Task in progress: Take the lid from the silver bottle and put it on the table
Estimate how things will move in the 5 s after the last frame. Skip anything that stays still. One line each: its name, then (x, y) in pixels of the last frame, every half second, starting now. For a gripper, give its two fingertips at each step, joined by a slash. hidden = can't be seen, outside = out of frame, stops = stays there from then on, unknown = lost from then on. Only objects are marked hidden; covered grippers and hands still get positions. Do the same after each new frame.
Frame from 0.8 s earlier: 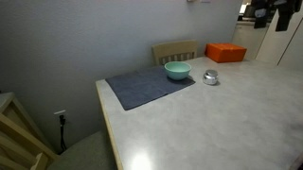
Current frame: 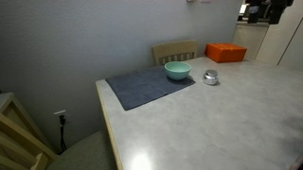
gripper: (271, 23)/(252, 22) (250, 17)/(234, 18) (251, 29)/(235, 29) (242, 25)/(227, 24) (238, 42)/(223, 43) (234, 51)/(220, 54) (228, 56)/(214, 58) (222, 68)/(209, 71) (216, 68)/(203, 71) (218, 68)/(205, 70) (217, 71)/(204, 73)

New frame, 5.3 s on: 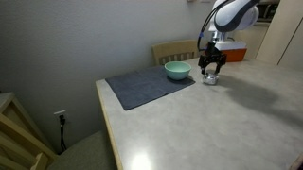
silver lid: (211, 73) (210, 73) (210, 71) (216, 59) (229, 55) (220, 61) (214, 65) (212, 70) (212, 72) stops
gripper: (217, 72)/(204, 74) (215, 74)/(206, 75) (215, 72)/(205, 74) (221, 58)/(211, 60) (236, 55)/(225, 55) (228, 64)/(217, 63) (219, 66)/(209, 66) (217, 71)/(207, 70) (217, 71)/(207, 71) stops

